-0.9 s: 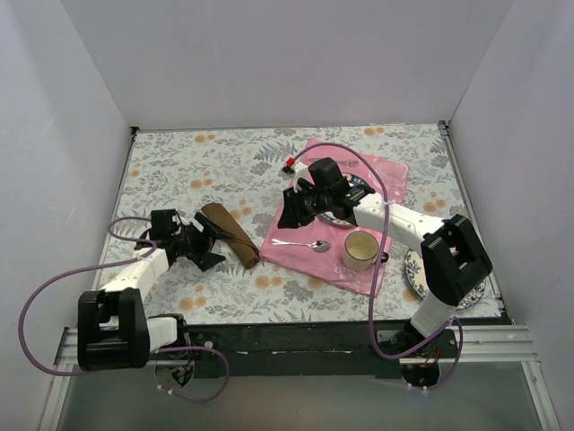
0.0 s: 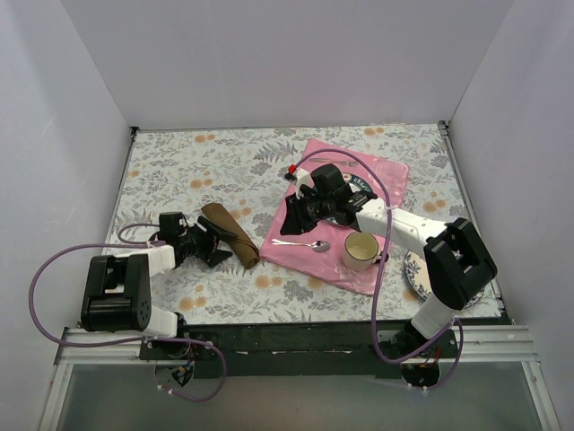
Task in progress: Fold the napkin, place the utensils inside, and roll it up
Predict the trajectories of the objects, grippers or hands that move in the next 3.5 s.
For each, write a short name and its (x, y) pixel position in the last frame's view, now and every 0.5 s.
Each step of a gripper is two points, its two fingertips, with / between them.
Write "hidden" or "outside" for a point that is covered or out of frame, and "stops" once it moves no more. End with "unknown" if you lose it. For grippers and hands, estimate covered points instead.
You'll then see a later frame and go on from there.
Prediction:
rolled brown napkin: (231, 234) (231, 234) (231, 216) (240, 201) (259, 198) stops
robot's left gripper: (231, 252)/(237, 235) (232, 245)/(235, 234) (230, 224)/(235, 216) (239, 209)/(244, 204) (256, 206)/(259, 202) (257, 204)/(261, 198) (235, 199)/(247, 187) (260, 164)/(282, 160)
robot's right gripper: (281, 232)/(284, 230) (281, 231)/(284, 229) (283, 228)/(286, 227) (283, 229)/(286, 227) (288, 229)/(290, 227) (294, 224)/(297, 222) (294, 224)/(297, 222) (321, 213)/(330, 208)

